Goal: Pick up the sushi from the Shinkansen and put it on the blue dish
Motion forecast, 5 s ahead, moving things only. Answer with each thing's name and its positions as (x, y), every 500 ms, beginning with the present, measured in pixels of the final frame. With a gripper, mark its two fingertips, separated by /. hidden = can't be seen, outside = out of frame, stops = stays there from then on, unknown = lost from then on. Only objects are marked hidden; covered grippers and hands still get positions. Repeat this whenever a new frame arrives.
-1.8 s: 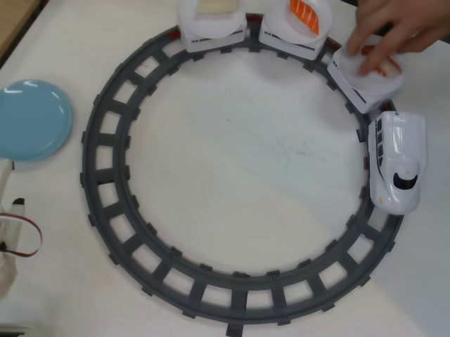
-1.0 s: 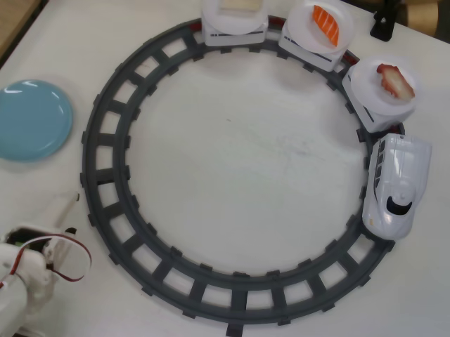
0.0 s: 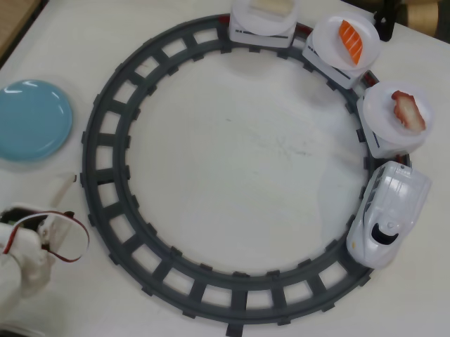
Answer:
red and white octopus sushi: (409, 111) (413, 126) (415, 144) (415, 161) (412, 177) (408, 192) (404, 208) (397, 224) (388, 238) (377, 252) (364, 264)
orange salmon sushi: (351, 41) (361, 51) (373, 63) (382, 75) (389, 88) (395, 102) (401, 115) (404, 130) (406, 145) (406, 161) (404, 177)
cream squid sushi: (271, 5) (286, 8) (302, 13) (316, 18) (329, 26) (341, 33) (353, 41) (365, 51) (376, 62) (385, 74) (393, 88)
white Shinkansen toy locomotive: (389, 213) (382, 227) (373, 241) (363, 253) (350, 262) (337, 272) (324, 281) (307, 287) (290, 293) (271, 296) (252, 298)
white train car with plate: (394, 118) (401, 132) (404, 147) (406, 161) (401, 177) (397, 192) (393, 207) (387, 221) (380, 235) (370, 248) (358, 259)
white train car with plate: (342, 49) (354, 58) (365, 69) (374, 81) (381, 94) (389, 106) (395, 119) (400, 133) (404, 147) (405, 162) (404, 178)
white train car with plate: (264, 13) (278, 17) (292, 22) (306, 28) (319, 35) (331, 43) (344, 50) (355, 60) (366, 70) (375, 81) (383, 95)
white robot gripper: (75, 176)/(72, 213) (75, 178)/(73, 214) (75, 177)/(73, 214) (88, 171)/(83, 208) (121, 184)/(113, 221) (153, 197)/(143, 235) (185, 212)/(172, 249) (213, 231)/(194, 268) (230, 243)/(208, 280) (232, 242)/(213, 281) (243, 250)/(230, 296)

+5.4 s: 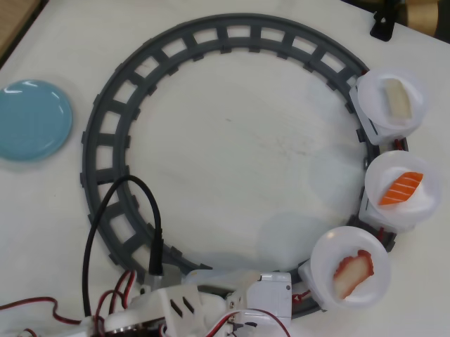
red and white octopus sushi: (353, 274) (337, 283) (319, 290) (300, 294) (281, 297) (262, 298) (241, 296) (223, 294) (205, 291) (187, 286) (171, 282)
orange salmon sushi: (401, 189) (397, 203) (389, 218) (380, 232) (370, 245) (357, 257) (343, 267) (327, 275) (312, 282) (294, 288) (278, 291)
cream squid sushi: (398, 99) (404, 113) (408, 130) (409, 146) (409, 162) (407, 178) (403, 194) (397, 209) (390, 224) (382, 237) (372, 249)
white Shinkansen toy locomotive: (236, 298) (220, 296) (202, 289) (185, 281) (169, 272) (154, 262) (141, 249) (131, 237) (121, 224) (114, 211) (110, 198)
white train car with plate: (348, 268) (333, 277) (317, 284) (300, 290) (283, 294) (264, 296) (245, 296) (228, 293) (210, 290) (193, 284) (178, 278)
white train car with plate: (401, 191) (397, 205) (389, 220) (381, 234) (370, 247) (359, 259) (345, 270) (330, 278) (315, 286) (298, 291) (283, 294)
white train car with plate: (390, 105) (395, 119) (401, 133) (404, 148) (405, 163) (404, 178) (400, 194) (394, 208) (388, 223) (379, 237) (370, 247)
white robot gripper: (259, 275)/(253, 325) (260, 270)/(264, 319) (269, 259)/(283, 312) (293, 265)/(317, 326) (290, 261)/(309, 322) (270, 245)/(276, 305) (243, 244)/(255, 305) (221, 250)/(228, 303) (200, 255)/(201, 302) (190, 255)/(182, 297) (175, 263)/(166, 293)

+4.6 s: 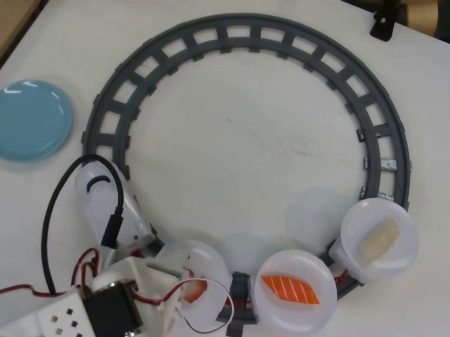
red and white octopus sushi: (184, 285) (167, 281) (160, 271) (153, 261) (104, 212) (55, 162) (13, 119) (2, 105) (9, 110) (19, 110) (24, 112)
orange salmon sushi: (290, 289) (275, 291) (260, 292) (245, 292) (226, 288) (208, 284) (189, 278) (173, 270) (157, 259) (142, 247) (130, 234)
cream squid sushi: (380, 239) (370, 251) (359, 262) (348, 272) (331, 279) (314, 286) (297, 293) (278, 295) (257, 296) (237, 294) (218, 291)
white Shinkansen toy locomotive: (113, 209) (110, 196) (107, 183) (103, 171) (103, 156) (102, 141) (102, 126) (106, 113) (112, 99) (119, 87) (128, 75)
white train car with plate: (190, 283) (175, 277) (164, 269) (153, 260) (140, 247) (127, 234) (116, 220) (108, 205) (101, 189) (97, 173) (96, 156)
white train car with plate: (295, 292) (280, 295) (264, 296) (249, 296) (231, 293) (212, 289) (194, 284) (177, 277) (161, 267) (146, 256) (133, 244)
white train car with plate: (377, 239) (368, 249) (359, 259) (349, 268) (333, 275) (317, 283) (300, 290) (282, 294) (263, 296) (243, 296) (224, 293)
white robot gripper: (188, 254)/(179, 296) (172, 265)/(163, 292) (165, 256)/(156, 283) (159, 246)/(150, 273) (107, 198)/(103, 223) (55, 149)/(56, 173) (11, 106)/(16, 129) (1, 92)/(5, 115) (8, 97)/(15, 120) (18, 97)/(25, 120) (22, 97)/(32, 124)

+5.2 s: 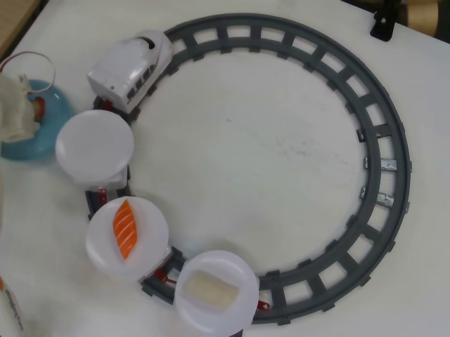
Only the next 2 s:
orange salmon sushi: (125, 229) (115, 214) (108, 199) (103, 183) (98, 167)
cream squid sushi: (211, 290) (192, 284) (176, 275) (161, 265) (146, 255)
white Shinkansen toy locomotive: (131, 71) (141, 61) (153, 52) (166, 45) (179, 37)
white train car with plate: (96, 150) (96, 134) (99, 120) (105, 107) (110, 94)
white train car with plate: (128, 239) (117, 225) (109, 210) (104, 194) (98, 179)
white train car with plate: (217, 292) (199, 286) (181, 279) (166, 270) (150, 260)
white robot gripper: (24, 98)/(34, 126) (1, 90)/(15, 123) outside outside (22, 140)/(26, 182)

